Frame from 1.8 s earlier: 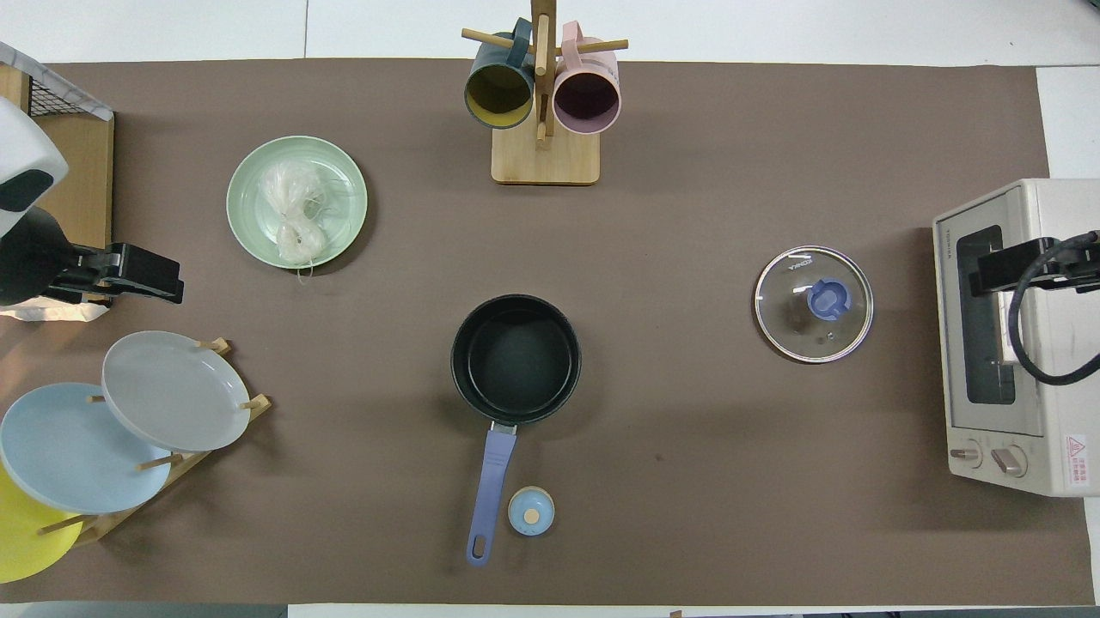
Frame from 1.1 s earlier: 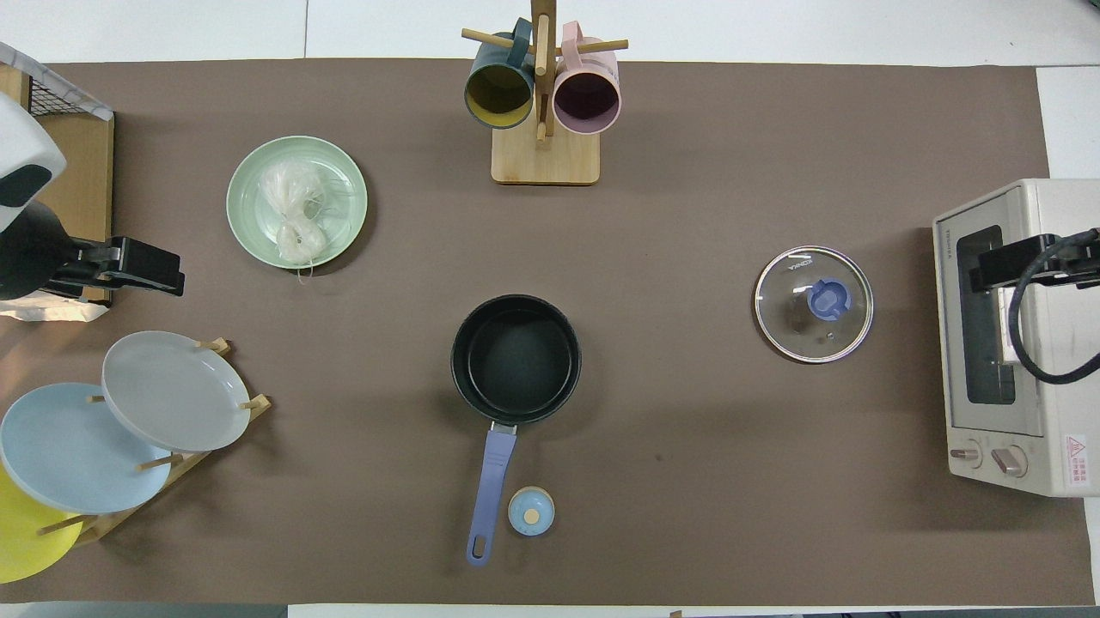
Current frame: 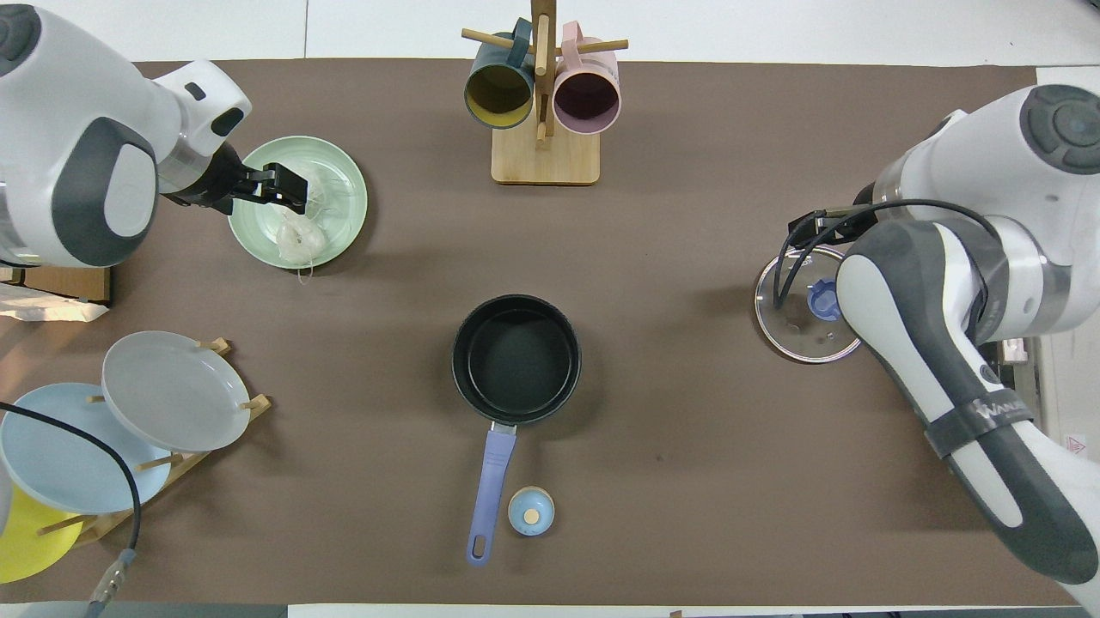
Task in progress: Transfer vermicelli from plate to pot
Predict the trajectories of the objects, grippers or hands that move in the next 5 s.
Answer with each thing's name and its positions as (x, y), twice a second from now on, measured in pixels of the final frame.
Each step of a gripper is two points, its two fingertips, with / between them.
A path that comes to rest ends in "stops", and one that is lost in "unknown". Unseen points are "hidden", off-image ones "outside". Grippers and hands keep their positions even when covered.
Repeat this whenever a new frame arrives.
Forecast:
white vermicelli bundle: (296, 211) (296, 211) (296, 211) (296, 211) (296, 211) (296, 212) (296, 215) (292, 217) (336, 271) (473, 364) (524, 393)
glass lid with blue knob: (813, 304) (813, 304) (813, 304) (813, 304) (812, 304) (811, 305) (817, 303) (820, 298) (826, 296) (801, 298) (778, 300)
robot's left gripper: (295, 203)/(227, 204) (333, 194)/(271, 194) (328, 183)/(265, 185) (325, 177)/(263, 179) (309, 177)/(246, 178) (310, 186)/(249, 187) (308, 197)/(271, 197) (290, 183)/(271, 184) (324, 221)/(305, 226) (500, 349)/(481, 354) (510, 352)/(493, 357)
robot's right gripper: (866, 237)/(798, 242) (852, 271)/(790, 279) (847, 284)/(787, 294) (850, 287)/(792, 300) (842, 290)/(796, 300) (838, 293)/(797, 302) (851, 284)/(808, 294) (851, 278)/(807, 290) (858, 274)/(813, 287) (844, 273)/(794, 287) (807, 279)/(755, 291)

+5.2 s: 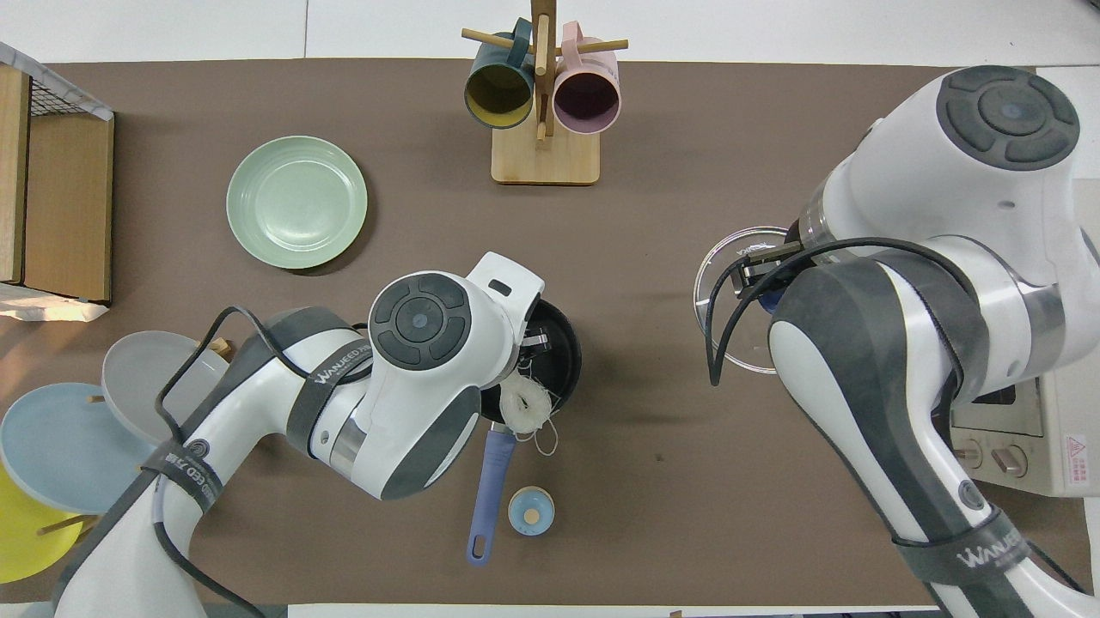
white vermicelli bundle: (524, 390) (525, 378) (518, 368) (516, 364) (516, 364) hidden hidden hidden hidden hidden hidden
glass lid with blue knob: (768, 300) (756, 302) (713, 308) (629, 319) (555, 333) hidden hidden hidden hidden hidden hidden
robot's left gripper: (513, 352)/(497, 357) (523, 346)/(505, 350) (516, 313)/(449, 328) (319, 271)/(235, 281) (256, 284)/(166, 292) (221, 277)/(128, 288) (220, 279)/(126, 288) (224, 287)/(131, 295) (223, 290)/(130, 297) (214, 288)/(120, 297) (159, 284)/(66, 293)
robot's right gripper: (803, 280)/(750, 291) (791, 283)/(738, 292) (771, 289)/(717, 297) (658, 309)/(602, 308) (575, 337)/(521, 335) (531, 351)/(480, 349) (531, 348)/(482, 345) (530, 349)/(482, 347) (531, 350)/(484, 348) stops

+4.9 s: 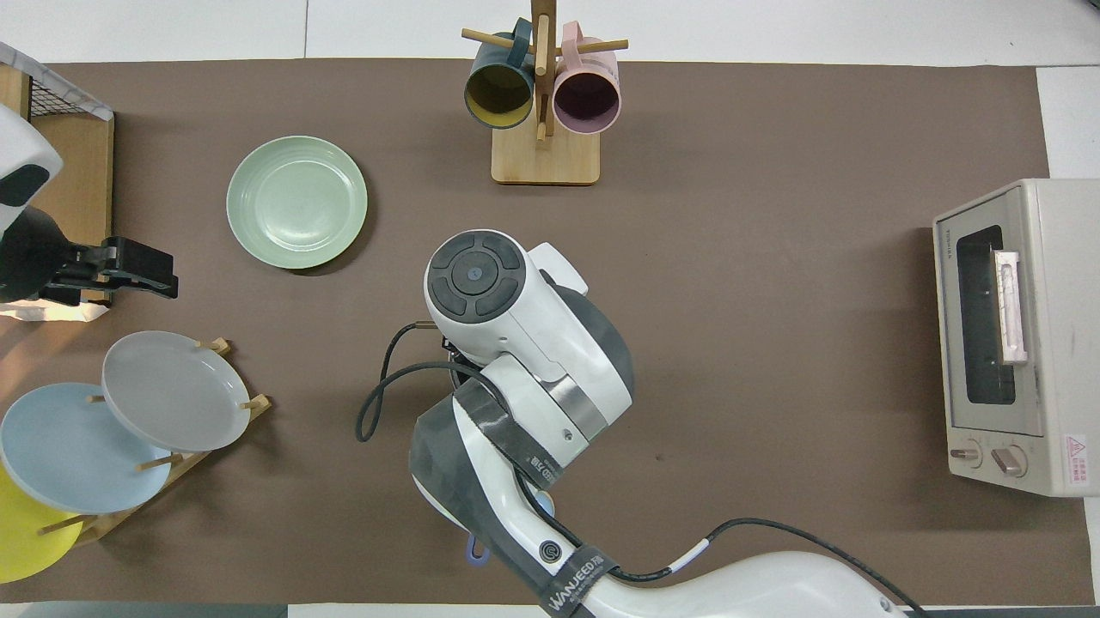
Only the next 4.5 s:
robot's right gripper: (537, 355)/(490, 351) (548, 344)/(482, 338) (684, 284)/(602, 275) (926, 276)/(828, 280) (1054, 291)/(952, 296) (1055, 286)/(953, 291) (1071, 285)/(969, 288) (1081, 288)/(979, 289) stops

